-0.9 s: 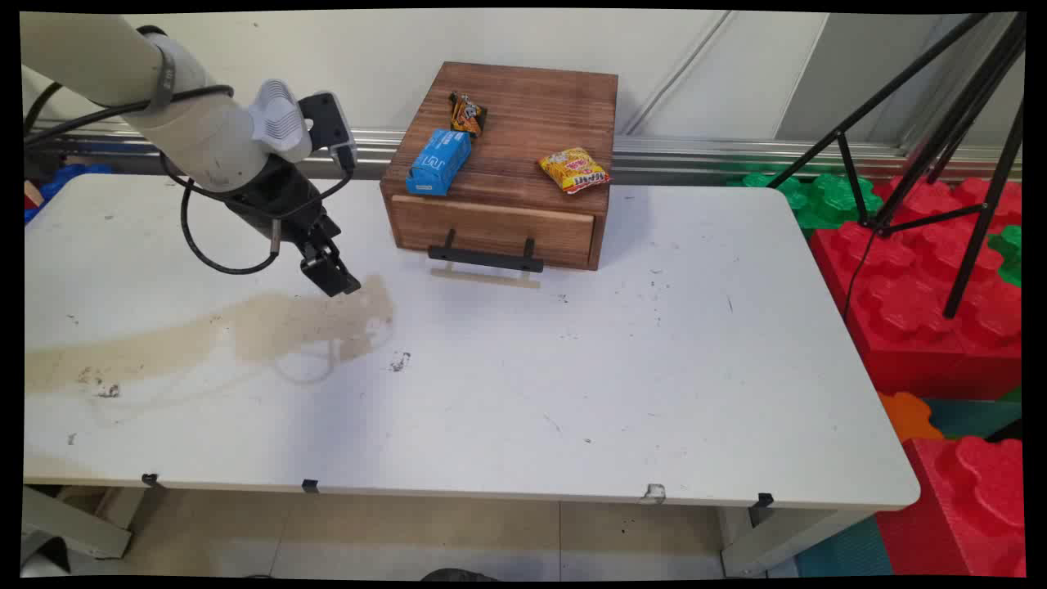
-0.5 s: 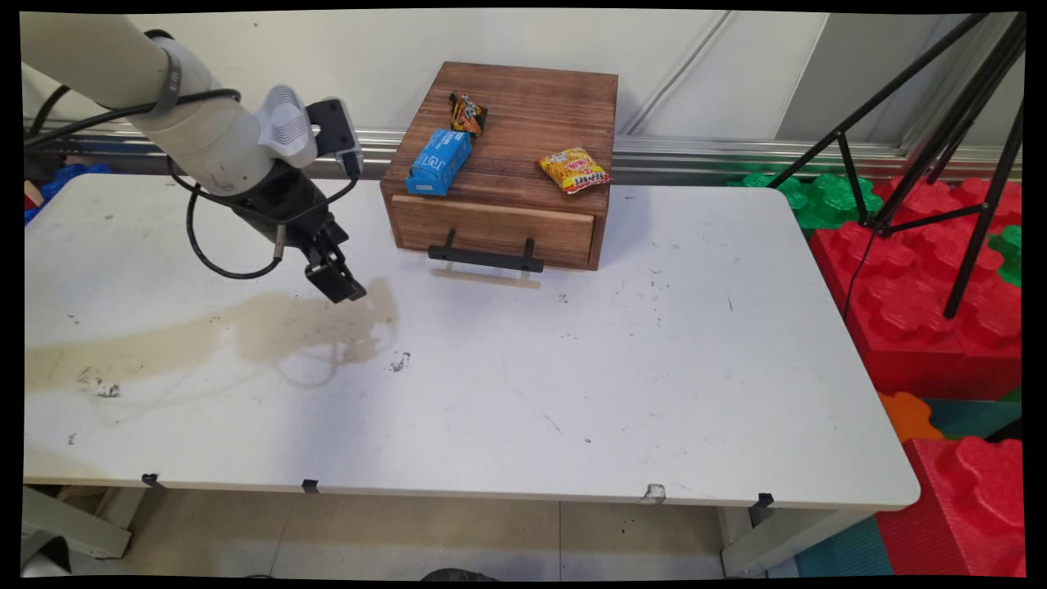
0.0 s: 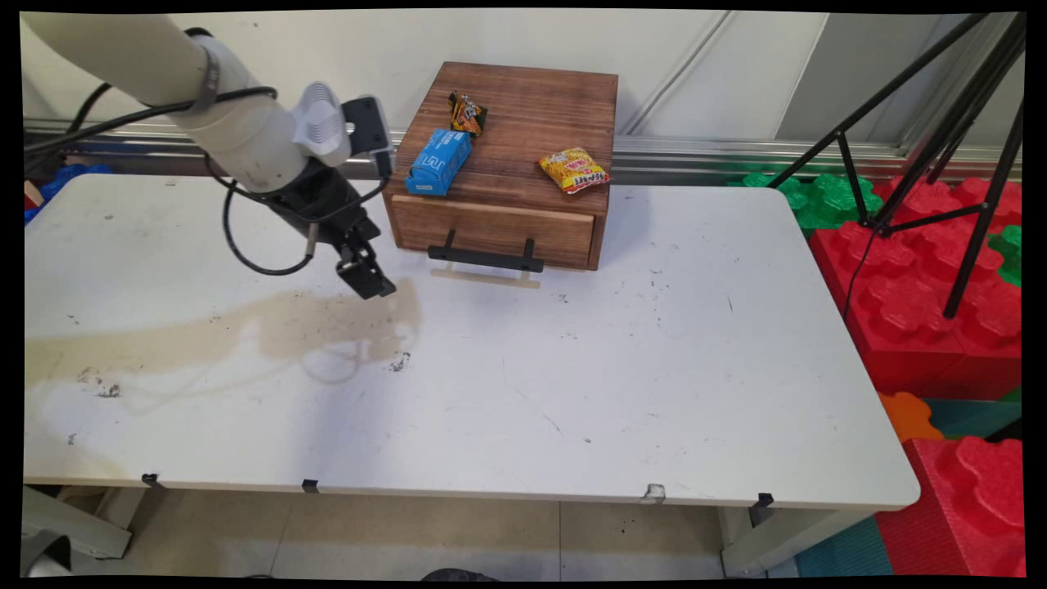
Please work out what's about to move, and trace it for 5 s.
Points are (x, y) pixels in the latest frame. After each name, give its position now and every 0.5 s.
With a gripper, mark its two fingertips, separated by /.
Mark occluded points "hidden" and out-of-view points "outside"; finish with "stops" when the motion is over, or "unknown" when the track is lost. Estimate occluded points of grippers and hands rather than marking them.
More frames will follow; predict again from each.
wooden drawer with black handle: (505, 173) (505, 173) (505, 173) (505, 173) (505, 173) (505, 173) (504, 180) (501, 194) (498, 210) (495, 226) (491, 245)
black robot gripper: (386, 293)/(378, 250) (418, 288)/(412, 246) (443, 291)/(437, 247) (466, 294)/(461, 249) (483, 301)/(478, 255) (488, 308)/(483, 259) (489, 320)/(484, 269) (483, 341)/(479, 286) (473, 365)/(471, 308) (467, 390)/(465, 329) (462, 417)/(462, 353)

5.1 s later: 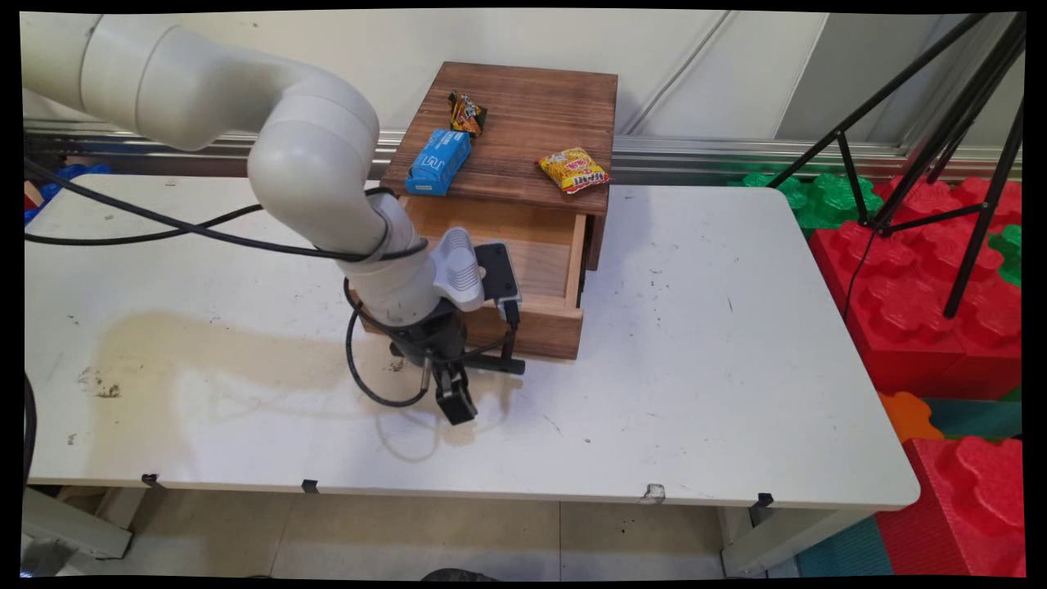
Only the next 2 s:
wooden drawer with black handle: (491, 247) (488, 260) (485, 273) (484, 283) (482, 292)
black robot gripper: (461, 420)/(461, 357) (455, 441)/(456, 375) (447, 460)/(449, 392) (439, 476)/(442, 405) (429, 490)/(434, 417)

